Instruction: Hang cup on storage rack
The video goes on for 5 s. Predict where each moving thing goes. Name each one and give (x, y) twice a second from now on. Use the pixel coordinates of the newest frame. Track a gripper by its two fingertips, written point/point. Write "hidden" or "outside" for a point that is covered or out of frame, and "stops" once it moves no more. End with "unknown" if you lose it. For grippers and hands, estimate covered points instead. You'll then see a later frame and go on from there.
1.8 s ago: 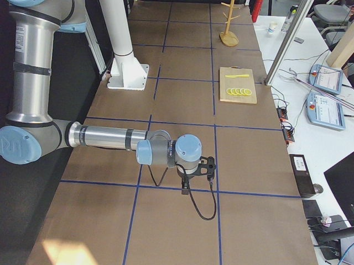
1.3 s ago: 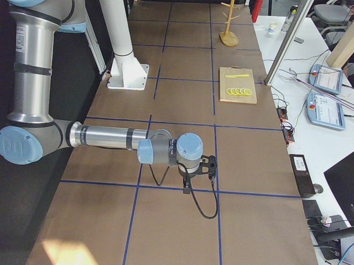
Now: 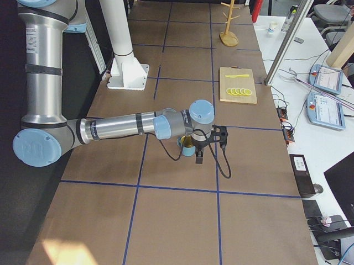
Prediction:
teal cup with yellow inside: (188, 146) (188, 146) (188, 146) (188, 146) (190, 137) (194, 127) (197, 115) (199, 84) (196, 79) (193, 75) (190, 73)
robot's right gripper: (200, 143)/(199, 160) (194, 131)/(193, 146) (190, 139)/(189, 153) (189, 143)/(187, 158) (190, 145)/(189, 154) (191, 142)/(191, 143) (198, 118)/(198, 118) (199, 85)/(199, 86) (193, 71)/(193, 71) (191, 71)/(190, 72) (188, 73)/(188, 73)

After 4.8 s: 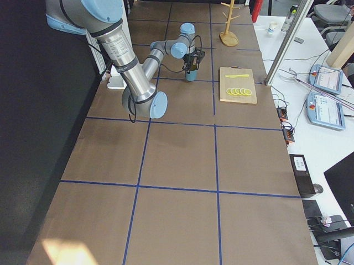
robot's left gripper: outside outside outside outside outside/(194, 0) (198, 13)/(192, 16) (195, 31)/(186, 34) (193, 48)/(183, 50) (190, 56)/(180, 58) (187, 63)/(177, 65) (188, 65)/(178, 68)
robot's right gripper: (189, 73)/(189, 73) (187, 73)/(187, 73) (189, 68)/(186, 73) (197, 61)/(191, 70) (209, 69)/(204, 79) (215, 92)/(214, 104) (216, 112)/(217, 126) (219, 125)/(221, 140) stops

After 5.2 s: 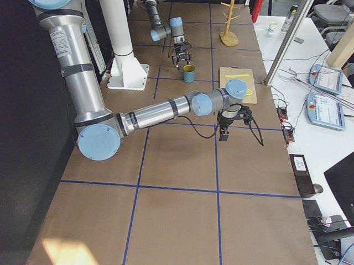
teal cup with yellow inside: (189, 73) (189, 73) (188, 74) (190, 73) (199, 64) (209, 55) (221, 41) (234, 26) (238, 18) (241, 11) (243, 8)
robot's left gripper: (187, 66)/(178, 69) (186, 68)/(178, 70) (186, 68)/(180, 70) (185, 68)/(182, 69) (189, 64)/(187, 65) (201, 53)/(199, 53) (218, 37)/(218, 37) (227, 25)/(228, 24) (234, 17)/(236, 15) (235, 8)/(237, 6) (236, 3)/(238, 0)
robot's right gripper: (219, 125)/(221, 140) (220, 124)/(221, 139) (220, 123)/(221, 138) (220, 121)/(221, 136) (220, 119)/(220, 134) (220, 117)/(221, 132) (222, 116)/(223, 132) (223, 116)/(224, 132) (223, 115)/(225, 131) stops

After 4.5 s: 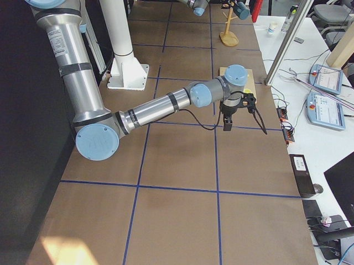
robot's left gripper: (235, 8)/(237, 5) (236, 3)/(238, 0) (239, 1)/outside (242, 2)/outside (241, 3)/(243, 1) (237, 3)/(239, 0) (236, 5)/(237, 3) (234, 8)/(235, 5) (232, 9)/(234, 6) (230, 8)/(231, 6) (229, 9)/(231, 6)

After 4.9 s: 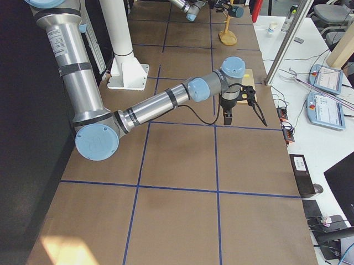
robot's left gripper: (229, 9)/(231, 6) (227, 11)/(230, 6) (222, 12)/(229, 1) (214, 5)/outside outside outside outside outside outside stops
robot's right gripper: (224, 108)/(226, 124) (224, 109)/(226, 125) (224, 109)/(226, 125) (224, 109)/(226, 125) (223, 111)/(225, 127) (221, 115)/(222, 131) (223, 121)/(223, 137) (221, 132)/(221, 150) (216, 152)/(216, 171) (203, 170)/(201, 190) (196, 173)/(195, 193)

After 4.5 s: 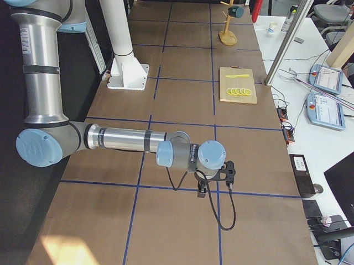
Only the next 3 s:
robot's right gripper: (202, 170)/(201, 190) (196, 173)/(195, 194) stops

